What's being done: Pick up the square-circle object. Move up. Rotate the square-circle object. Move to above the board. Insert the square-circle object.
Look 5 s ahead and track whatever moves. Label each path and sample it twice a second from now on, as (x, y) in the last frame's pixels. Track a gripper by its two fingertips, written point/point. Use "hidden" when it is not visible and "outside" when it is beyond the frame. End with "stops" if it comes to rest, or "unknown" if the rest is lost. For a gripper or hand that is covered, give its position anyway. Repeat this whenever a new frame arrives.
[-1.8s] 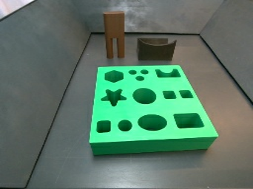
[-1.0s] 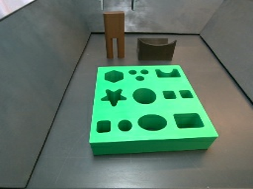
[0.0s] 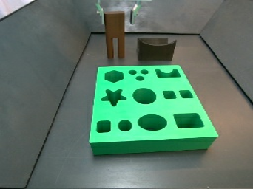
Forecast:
brown square-circle peg: (115, 34) (118, 34) (121, 34) (122, 26) (117, 17) (112, 10) (110, 8) stops
gripper: (131, 24)/(106, 24) (125, 25)/(114, 25) (128, 25)/(116, 25) (130, 22)/(118, 23) (127, 6)/(115, 6) outside outside outside outside outside outside

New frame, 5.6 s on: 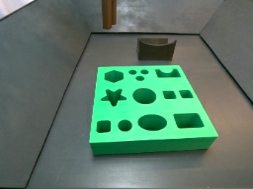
brown square-circle peg: (109, 9) (109, 8) (109, 8) (110, 8) (110, 9) (110, 16) (111, 27) (111, 34) stops
gripper: outside outside outside outside outside (105, 7)/(117, 7) (106, 25)/(118, 25) (107, 26)/(118, 26) (101, 26)/(123, 26) (99, 12)/(125, 11) (97, 2)/(125, 1)

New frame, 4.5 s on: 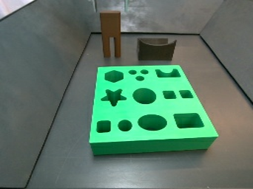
gripper: (99, 12)/(125, 11) (97, 2)/(125, 1) (98, 3)/outside (100, 4)/outside (104, 5)/outside (109, 5)/outside (115, 5)/outside (119, 4)/outside (123, 3)/outside (124, 2)/(98, 1) (124, 4)/(96, 4)

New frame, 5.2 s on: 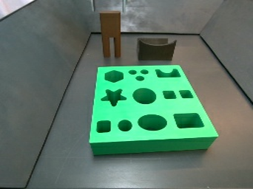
brown square-circle peg: (111, 34) (110, 34) (112, 23) (112, 10) (112, 4) (111, 0) (111, 2) (112, 9) (112, 19) (109, 47) (106, 75)
gripper: (124, 12)/(97, 12) (119, 28)/(104, 27) (119, 15)/(107, 15) outside outside outside outside outside outside (125, 57)/(98, 55) (121, 75)/(93, 74)

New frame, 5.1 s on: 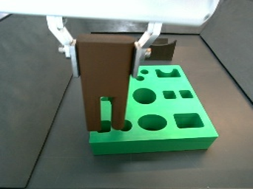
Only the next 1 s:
brown square-circle peg: (106, 81) (109, 88) (113, 95)
gripper: (123, 73)/(95, 73) (123, 77)/(96, 78) (129, 88)/(104, 89)

